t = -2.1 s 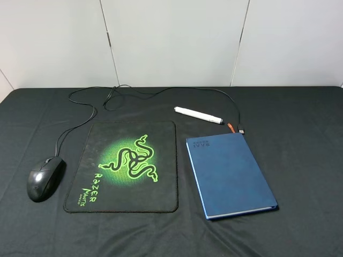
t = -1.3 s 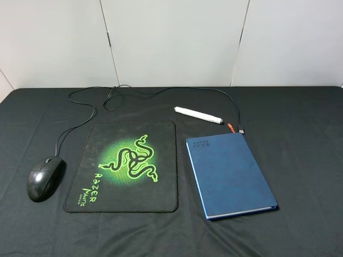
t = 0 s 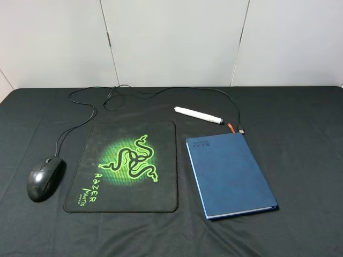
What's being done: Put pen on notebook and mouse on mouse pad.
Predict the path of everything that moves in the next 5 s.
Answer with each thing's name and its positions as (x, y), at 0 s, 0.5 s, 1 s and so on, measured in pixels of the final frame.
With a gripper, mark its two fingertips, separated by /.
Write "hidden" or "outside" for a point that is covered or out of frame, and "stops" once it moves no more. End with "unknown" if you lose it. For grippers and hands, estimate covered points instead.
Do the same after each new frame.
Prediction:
black wired mouse: (46, 179) (46, 179) (46, 179) (46, 179) (46, 179) (46, 179) (46, 179) (46, 179) (39, 179) (38, 179) (31, 176)
left gripper: outside outside (26, 170)/(0, 169) (39, 172)/(0, 172) (52, 176)/(7, 175) (58, 177)/(16, 177) (59, 176)/(19, 176) (60, 179)/(22, 180) (53, 181)/(26, 177) (52, 181)/(26, 177) (47, 177)/(19, 173)

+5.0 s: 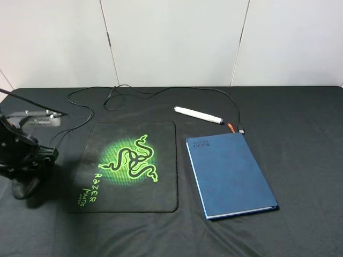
black wired mouse: (31, 176) (15, 155) (19, 145) (48, 150) (89, 158) (113, 160) (121, 160) (123, 161) stops
left gripper: (47, 177)/(19, 173) (35, 156)/(6, 151) (39, 146)/(7, 141) (67, 151)/(36, 145) (104, 160)/(80, 154) (127, 162)/(103, 156) (135, 162)/(112, 155) (140, 161)/(107, 155) (133, 156)/(95, 150) (113, 148)/(75, 140) (93, 139)/(56, 130)

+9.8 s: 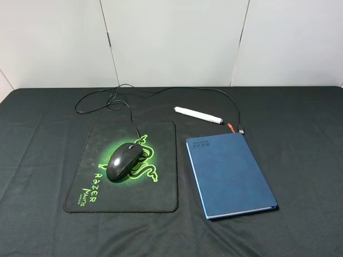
right gripper: outside outside outside outside (292, 87)/(291, 78) (229, 86)/(233, 72) (199, 104)/(204, 89) (192, 120)/(197, 105) (191, 127)/(196, 111) (191, 126)/(196, 112) (194, 121)/(197, 114)

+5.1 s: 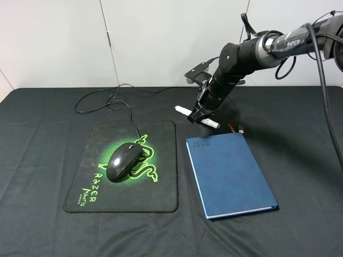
white marker pen: (198, 117) (199, 115) (202, 105) (208, 92) (221, 90) (233, 120) (242, 155) (247, 172) (242, 165) (222, 175) (223, 174)
right gripper: (194, 120)/(197, 115) (196, 118)/(198, 113) (199, 108)/(201, 102) (205, 95)/(208, 89) (217, 94)/(221, 87) (229, 123)/(233, 117) (238, 159)/(244, 153) (243, 176)/(249, 171) (237, 169)/(244, 164) (217, 177)/(224, 170) (211, 178)/(224, 163)

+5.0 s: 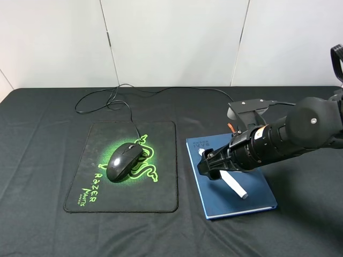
right gripper: (210, 178)/(223, 163) (211, 181)/(224, 165) (212, 185)/(225, 168) (221, 170)/(234, 154) (238, 141)/(251, 125) (277, 145)/(288, 130) (318, 154)/(327, 140) outside outside outside outside

